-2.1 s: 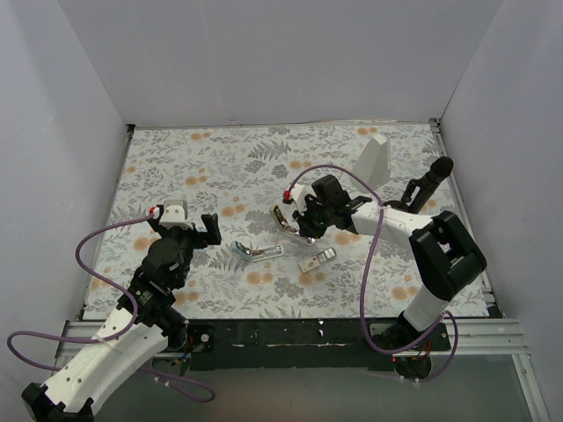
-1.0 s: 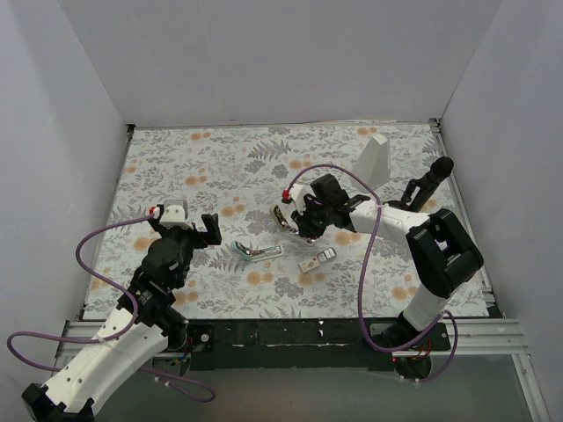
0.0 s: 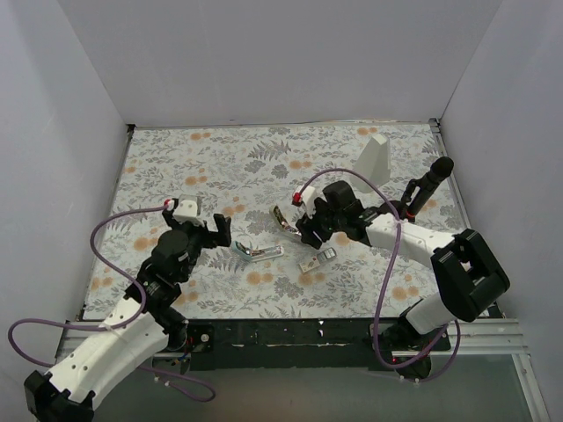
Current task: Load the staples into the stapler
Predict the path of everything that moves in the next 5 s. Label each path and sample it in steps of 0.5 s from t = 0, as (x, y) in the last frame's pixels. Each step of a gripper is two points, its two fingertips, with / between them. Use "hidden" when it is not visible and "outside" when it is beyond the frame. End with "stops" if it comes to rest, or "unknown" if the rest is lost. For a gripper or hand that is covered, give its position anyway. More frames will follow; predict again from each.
robot's left gripper: (196, 213)/(230, 217) (225, 205)/(256, 207) (245, 200)/(273, 200) (255, 203)/(279, 204) (261, 206)/(282, 207) (273, 211)/(285, 213) (285, 215)/(295, 218) (296, 226)/(309, 229) (283, 219)/(303, 221) (229, 199)/(257, 197) (194, 199)/(228, 199)
robot's right gripper: (301, 240)/(310, 224) (308, 241)/(316, 228) (307, 242)/(314, 232) (306, 241)/(311, 232) (307, 240)/(308, 236) (306, 240)/(308, 237) (306, 240)/(308, 237) (304, 240)/(305, 237) (303, 241)/(305, 237) (302, 240)/(310, 227) (306, 233)/(315, 222)

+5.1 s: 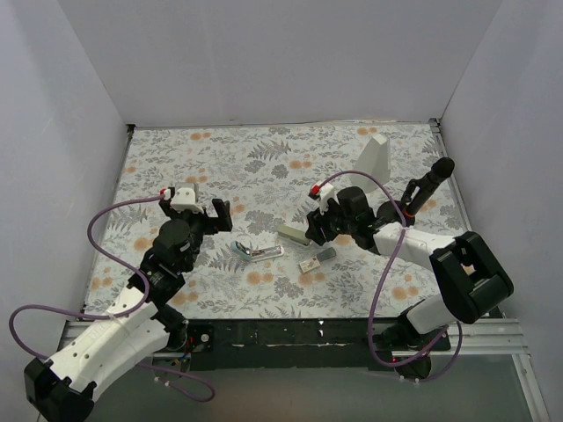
beige stapler: (294, 235) (294, 235) (294, 235) (296, 233) (328, 205) (332, 200) stops
robot's right gripper: (306, 234)/(315, 224) (305, 235)/(316, 226) (295, 230)/(307, 215) (298, 236)/(301, 231) (327, 206)/(333, 203) (323, 204)/(339, 198) (284, 219)/(294, 206) (273, 239)/(280, 225) (274, 247)/(280, 232) stops

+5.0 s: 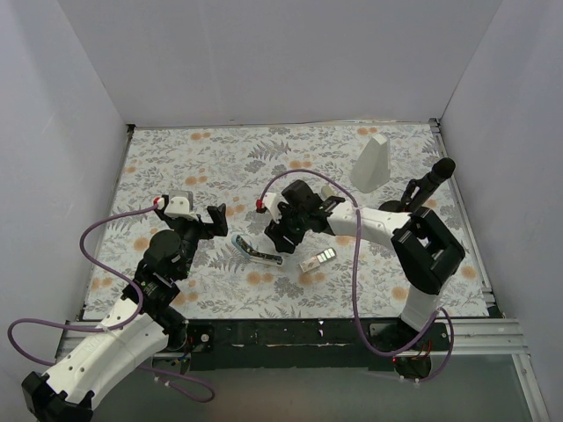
robot's right gripper: (277, 250)/(284, 234) (305, 238)/(318, 226) (324, 253)/(333, 248) (323, 255)/(330, 251) (324, 255)/(329, 253) (322, 257)/(326, 255) (320, 258)/(323, 256) (316, 259)/(322, 255) (317, 257)/(320, 255) (316, 255)/(318, 253) (298, 244)/(299, 242)

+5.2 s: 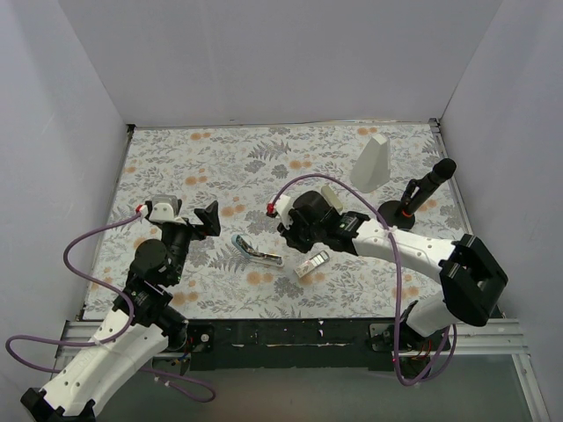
robot's right gripper: (288, 243)/(289, 241) (266, 249)/(267, 247) (265, 252)/(266, 250) stops

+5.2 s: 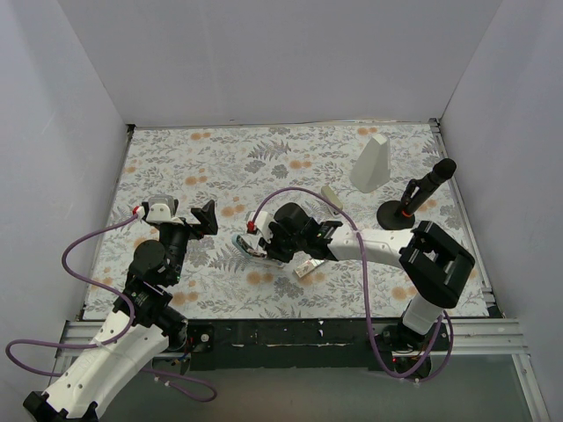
robot's left gripper: (177, 200)/(212, 199) (177, 199)/(212, 199) (177, 199)/(212, 199) (177, 199)/(213, 199) (177, 199)/(212, 199) (177, 199)/(212, 199) (177, 199)/(213, 199) (178, 199)/(213, 199) (178, 199)/(213, 199) (183, 201)/(217, 201) (204, 222)/(234, 219)
robot's right gripper: (268, 255)/(269, 253) (269, 255)/(270, 253) (269, 256)/(270, 254) (270, 256)/(270, 254) (270, 256)/(271, 253) (271, 256)/(272, 254) (271, 257)/(272, 255) (271, 257)/(272, 255) (271, 260)/(273, 255) (275, 262)/(280, 249) (279, 268)/(285, 251)

